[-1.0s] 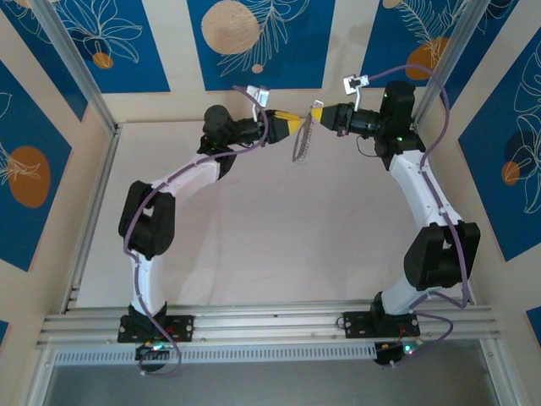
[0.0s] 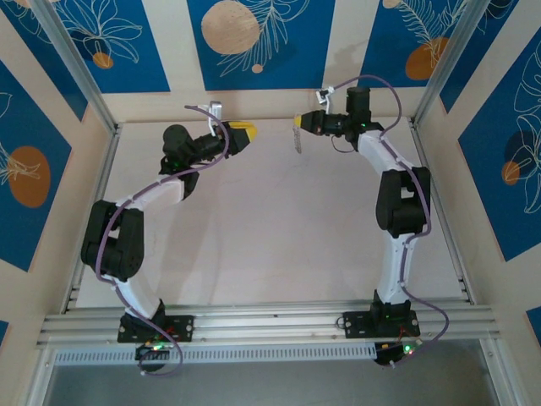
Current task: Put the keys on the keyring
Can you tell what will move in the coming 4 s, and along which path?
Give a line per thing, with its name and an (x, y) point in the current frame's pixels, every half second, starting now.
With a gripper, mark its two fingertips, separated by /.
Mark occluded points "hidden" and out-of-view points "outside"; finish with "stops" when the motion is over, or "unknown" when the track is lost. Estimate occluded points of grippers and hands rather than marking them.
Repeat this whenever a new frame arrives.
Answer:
metal keyring holder with key: (297, 134) (273, 157) (271, 173) (269, 181) stops
robot's left gripper: (252, 125)/(255, 129) (251, 124)/(254, 128) (250, 135)/(254, 138) (249, 142)/(253, 145) (237, 142)/(249, 151) (192, 156)/(221, 168) (164, 199)/(193, 203) (166, 193)/(194, 197) (167, 191)/(195, 194)
robot's right gripper: (294, 121)/(294, 122) (274, 150)/(274, 150) (266, 185)/(266, 185) (263, 203)/(270, 205) (302, 170)/(320, 170) (359, 165)/(384, 175) (363, 179)/(391, 186) (343, 189)/(372, 189) (343, 187)/(369, 187)

